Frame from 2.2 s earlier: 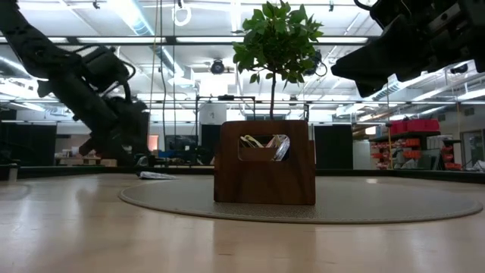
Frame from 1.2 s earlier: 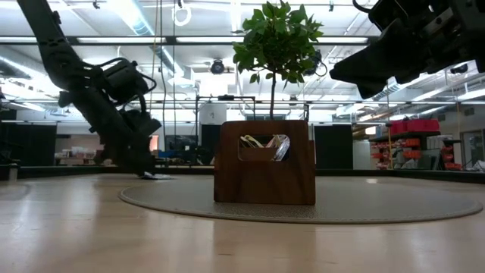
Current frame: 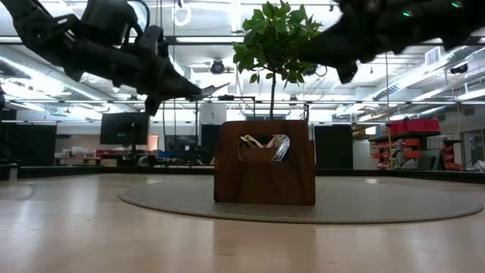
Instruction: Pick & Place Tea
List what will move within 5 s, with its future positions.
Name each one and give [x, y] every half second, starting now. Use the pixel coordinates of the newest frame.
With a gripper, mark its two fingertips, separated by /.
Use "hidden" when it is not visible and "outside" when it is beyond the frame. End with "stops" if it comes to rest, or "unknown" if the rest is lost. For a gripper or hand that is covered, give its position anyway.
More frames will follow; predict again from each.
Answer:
white and blue tea packet: [208, 92] [218, 75] [227, 58] [236, 45] [243, 38] [248, 39] [253, 42] [258, 46] [266, 67] [274, 92] [281, 116]
robot's left gripper: [199, 92]/[199, 92] [205, 64]/[205, 64] [211, 40]/[211, 40] [224, 47]/[224, 47] [226, 42]/[226, 42] [226, 40]/[226, 40] [220, 42]/[220, 39] [199, 54]/[198, 50] [191, 60]/[190, 55] stops
robot's right gripper: [300, 51]/[299, 56] [278, 10]/[278, 25] [259, 6]/[259, 25] [253, 10]/[254, 29] [252, 15]/[253, 34] [248, 29]/[249, 33] [262, 47]/[262, 47] [274, 38]/[274, 38] [280, 42]/[280, 42] [295, 87]/[295, 87] [297, 98]/[296, 97]

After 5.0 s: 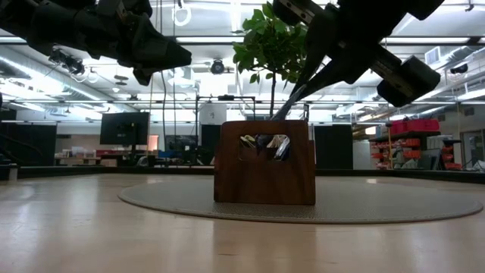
white and blue tea packet: [281, 116] [282, 140] stops
dark purple tea packet: hidden hidden hidden hidden hidden hidden hidden hidden hidden [9, 196] [20, 190]
robot's left gripper: [191, 60]/[190, 56] [191, 60]/[190, 56] [177, 68]/[175, 61] [148, 16]/[143, 7] [47, 101]/[39, 90] outside outside outside outside [3, 206]/outside [58, 152]/[51, 147]
robot's right gripper: [297, 98]/[296, 97] [299, 96]/[285, 85] [266, 52]/[256, 45] outside outside [345, 20]/[338, 26] [344, 29]/[337, 35] [338, 39]/[332, 44] [335, 42]/[330, 47] [335, 44]/[330, 49] [336, 47]/[331, 51]

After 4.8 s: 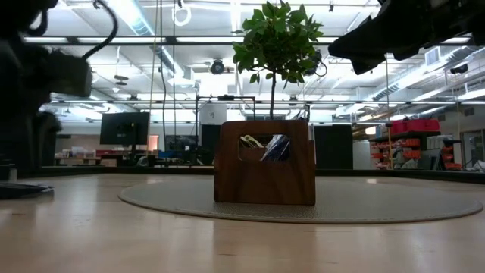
dark purple tea packet: [20, 190] [20, 190] [20, 190] [28, 178] [37, 165] [145, 93] [202, 68] [212, 61] [214, 61] [220, 69] [230, 55]
robot's left gripper: [34, 176]/[27, 173] [50, 173]/[38, 170] [39, 198]/[27, 200] [45, 197]/[39, 198] [60, 177]/[60, 177] [152, 92]/[152, 92] [203, 63]/[203, 63] [214, 54]/[214, 54] [215, 52]/[215, 52] [218, 49]/[218, 50] [211, 25]/[209, 17]
robot's right gripper: [335, 46]/[330, 50] [338, 52]/[333, 56] [338, 54]/[333, 58] [338, 54]/[333, 58] [335, 48]/[330, 53] [317, 30]/[314, 36] [287, 30]/[283, 49] [232, 45]/[238, 62] [225, 53]/[230, 66] [230, 64]/[230, 65] [244, 58]/[244, 59]

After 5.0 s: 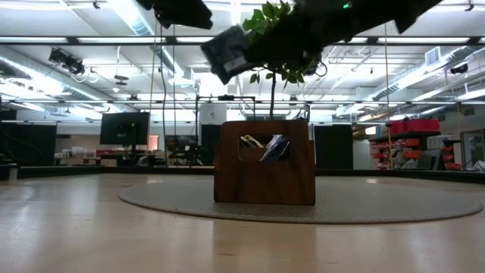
dark purple tea packet: [230, 55] [244, 31] [242, 31] [238, 28] [233, 25] [221, 42] [224, 79] [242, 104] [251, 112] [262, 111] [270, 135]
robot's left gripper: [211, 25]/[209, 17] [216, 9]/outside [220, 12]/outside [221, 14]/[219, 0] [219, 6]/[219, 6] [205, 20]/[205, 20] [208, 52]/[208, 52] [229, 68]/[229, 68] [236, 70]/[236, 70] [236, 111]/[236, 111] [260, 99]/[272, 86]
robot's right gripper: [244, 58]/[244, 59] [262, 34]/[262, 34] [259, 34]/[259, 34] [253, 20]/[253, 20] [252, 30]/[252, 31] [264, 53]/[263, 56] [319, 55]/[317, 59] [339, 77]/[336, 80] [343, 89]/[340, 90] stops

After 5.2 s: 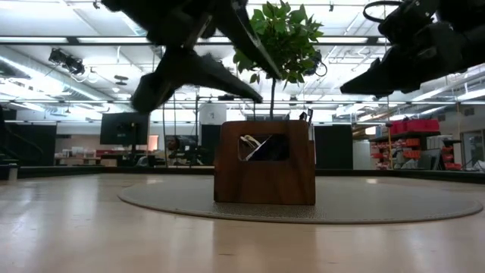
robot's left gripper: [262, 98]/[278, 78] outside outside outside [163, 22]/[153, 11] [144, 31]/[135, 21] [146, 40]/[139, 31] [137, 39]/[129, 31] [126, 45]/[119, 38] [114, 47]/[106, 40] [109, 50]/[102, 46]
robot's right gripper: [344, 88]/[341, 90] [357, 49]/[350, 55] outside outside/[367, 1] [363, 13]/[357, 20] [366, 31]/[359, 37] [366, 60]/[361, 64] [382, 63]/[376, 67] [387, 63]/[381, 66] [386, 64]/[381, 67] [385, 67]/[380, 70]

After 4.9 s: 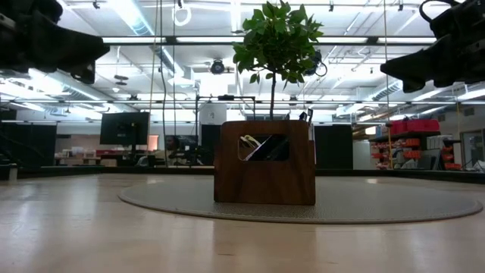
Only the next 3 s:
robot's left gripper: [110, 51]/[103, 46] [111, 61]/[104, 57] [111, 57]/[105, 52] stops

